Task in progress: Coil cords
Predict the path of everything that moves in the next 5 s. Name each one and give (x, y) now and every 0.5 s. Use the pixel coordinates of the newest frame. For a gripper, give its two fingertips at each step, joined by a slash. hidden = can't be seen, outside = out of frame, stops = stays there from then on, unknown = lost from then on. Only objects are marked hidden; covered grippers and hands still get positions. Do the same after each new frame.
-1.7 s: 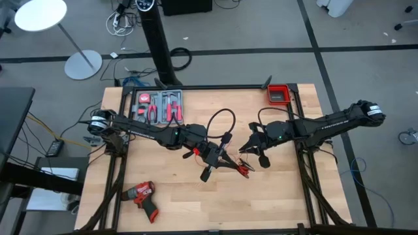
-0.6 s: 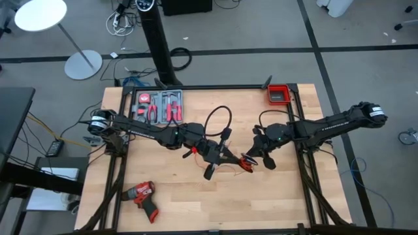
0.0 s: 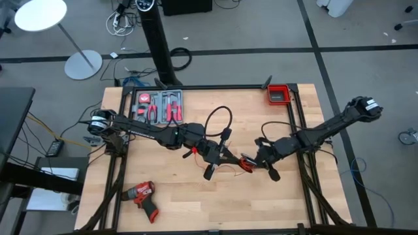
spool of red wire: (247, 164) (247, 164) (247, 164) (247, 164) (246, 165) (248, 168) (250, 169) (251, 163) (248, 159) (250, 157) (248, 149)
thin red wire: (223, 165) (224, 165) (224, 165) (224, 165) (224, 165) (225, 164) (225, 161) (223, 160) (221, 159) (221, 157) (221, 154)
robot's left gripper: (241, 163)/(241, 163) (240, 163)/(240, 163) (240, 163)/(240, 163) (241, 162)/(241, 162) (241, 162)/(241, 162) (241, 169)/(241, 169) (245, 169)/(245, 169) (243, 167)/(243, 167) (243, 160)/(243, 160) (244, 156)/(244, 156) (244, 148)/(244, 148)
robot's right gripper: (249, 168)/(249, 167) (249, 172)/(248, 169) (250, 172)/(249, 170) (250, 173)/(249, 171) (249, 171)/(249, 171) (242, 152)/(242, 152) (239, 147)/(239, 147) (237, 145)/(237, 145) (239, 151)/(239, 151) (241, 151)/(241, 151) (248, 148)/(248, 148)

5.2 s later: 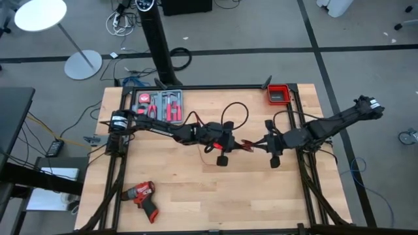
spool of red wire: (247, 146) (241, 150) (235, 155) (228, 160) (218, 163) (217, 165) (221, 171) (229, 168) (228, 161) (227, 158) (227, 157)
thin red wire: (221, 153) (222, 153) (223, 152) (223, 152) (221, 154) (221, 156) (223, 161) (224, 156) (222, 153) stops
robot's left gripper: (242, 148)/(242, 148) (235, 151)/(235, 151) (229, 157)/(229, 157) (223, 163)/(223, 163) (213, 163)/(213, 163) (213, 166)/(213, 166) (216, 170)/(216, 170) (224, 167)/(224, 167) (223, 162)/(223, 162) (222, 158)/(222, 158) (222, 157)/(222, 157)
robot's right gripper: (251, 145)/(251, 145) (252, 144)/(252, 144) (252, 148)/(252, 148) (255, 150)/(255, 150) (257, 158)/(257, 158) (251, 161)/(251, 161) (238, 162)/(237, 161) (228, 163)/(227, 161) (237, 172)/(235, 169) (238, 165)/(237, 161) (241, 167)/(240, 164)

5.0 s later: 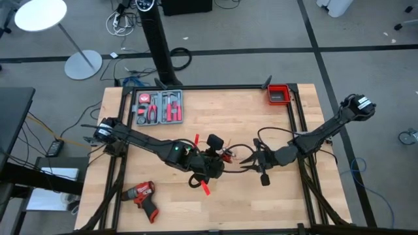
spool of red wire: (227, 157) (228, 156) (231, 156) (238, 164) (245, 174) (246, 177) (247, 178) (246, 176) (247, 174) stops
thin red wire: (222, 151) (223, 151) (224, 152) (225, 155) (227, 157) (228, 157) (229, 157) stops
robot's left gripper: (222, 157)/(222, 157) (223, 157)/(223, 157) (224, 157)/(224, 157) (231, 162)/(231, 162) (239, 175)/(239, 175) (239, 176)/(239, 176) (240, 177)/(240, 177) (239, 177)/(239, 177) (241, 173)/(241, 173) stops
robot's right gripper: (241, 167)/(240, 164) (242, 163)/(242, 159) (240, 160)/(240, 157) (240, 163)/(240, 163) (237, 161)/(237, 161) (239, 164)/(238, 161) (244, 162)/(243, 160) (248, 161)/(247, 158) (251, 162)/(250, 159) (255, 162)/(255, 160) (255, 162)/(254, 160)

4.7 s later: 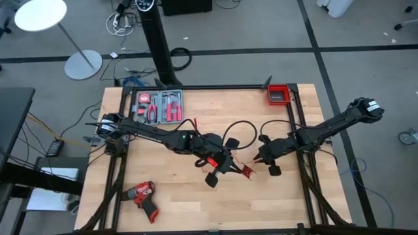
spool of red wire: (248, 172) (249, 173) (251, 175) (249, 172) (245, 167) (239, 164) (233, 157) (230, 154) (228, 153) (230, 152) (236, 152)
thin red wire: (232, 156) (231, 156) (230, 156) (227, 157) (223, 158) (221, 158) (222, 157) (224, 156) (227, 156) (230, 156) (235, 159)
robot's left gripper: (241, 172)/(241, 172) (241, 172)/(241, 172) (242, 172)/(242, 172) (242, 180)/(242, 180) (238, 172)/(238, 172) (235, 165)/(235, 165) (230, 156)/(230, 156) (223, 154)/(223, 154) (224, 149)/(224, 149) (221, 152)/(221, 152) (234, 158)/(234, 158)
robot's right gripper: (255, 162)/(254, 160) (255, 161)/(255, 160) (248, 157)/(248, 157) (241, 151)/(241, 151) (238, 150)/(238, 150) (242, 153)/(242, 153) (246, 155)/(246, 155) (250, 156)/(250, 156) (251, 158)/(251, 158) (254, 161)/(254, 160) (244, 158)/(244, 157)

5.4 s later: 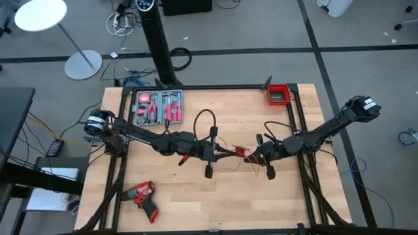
spool of red wire: (240, 152) (239, 151) (239, 152) (239, 152) (239, 152) (239, 156) (239, 160) stops
robot's left gripper: (235, 154)/(235, 154) (234, 152)/(234, 152) (234, 154)/(234, 154) (234, 155)/(234, 155) (234, 154)/(234, 154) (234, 153)/(234, 153) (234, 159)/(234, 159) (233, 165)/(233, 165) (234, 163)/(234, 163) (234, 163)/(234, 163) (233, 169)/(233, 169)
robot's right gripper: (244, 161)/(244, 160) (239, 158)/(238, 156) (237, 157)/(236, 154) (240, 161)/(238, 155) (241, 163)/(239, 158) (238, 163)/(237, 159) (237, 158)/(237, 158) (245, 155)/(245, 155) (260, 160)/(260, 159) (259, 157)/(259, 154) (248, 167)/(247, 164)

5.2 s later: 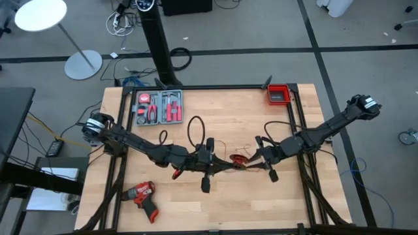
robot's left gripper: (233, 167)/(233, 167) (233, 165)/(233, 165) (233, 164)/(233, 164) (233, 161)/(233, 161) (233, 159)/(233, 159) (233, 159)/(233, 159) (233, 160)/(233, 160) (233, 160)/(233, 160) (233, 160)/(233, 160) (233, 157)/(233, 157) (236, 164)/(236, 164)
robot's right gripper: (246, 167)/(245, 164) (245, 165)/(244, 162) (245, 161)/(244, 157) (245, 158)/(243, 154) (248, 152)/(247, 148) (242, 151)/(241, 147) (247, 147)/(246, 144) (242, 148)/(241, 145) (240, 147)/(240, 147) (231, 156)/(231, 156) (230, 154)/(230, 154)

